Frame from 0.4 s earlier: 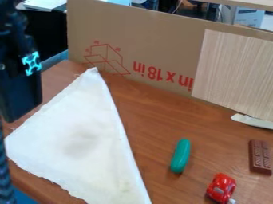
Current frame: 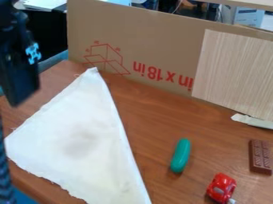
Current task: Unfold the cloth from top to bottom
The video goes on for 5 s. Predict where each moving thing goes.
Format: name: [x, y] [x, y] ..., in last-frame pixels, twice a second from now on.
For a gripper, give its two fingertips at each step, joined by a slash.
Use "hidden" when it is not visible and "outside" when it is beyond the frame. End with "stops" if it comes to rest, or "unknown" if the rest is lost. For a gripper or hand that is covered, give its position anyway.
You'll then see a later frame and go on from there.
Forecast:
black robot gripper: [0, 108]/[14, 106] [8, 90]/[30, 88] [16, 72]/[46, 70] [32, 62]/[64, 58] [50, 64]/[76, 58] [63, 67]/[87, 60] [73, 74]/[96, 67] [78, 78]/[96, 74] [86, 78]/[94, 81] [94, 83]/[103, 87] [103, 89]/[112, 93]

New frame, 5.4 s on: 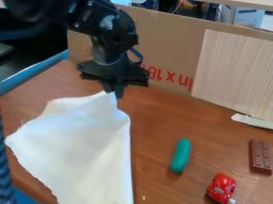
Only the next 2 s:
white cloth: [78, 149] [79, 156] [79, 164] [79, 167] [79, 169]
black robot gripper: [109, 94]/[119, 98] [102, 115]/[112, 119] [104, 144]/[113, 146] [96, 140]/[123, 151] [90, 138]/[129, 153]

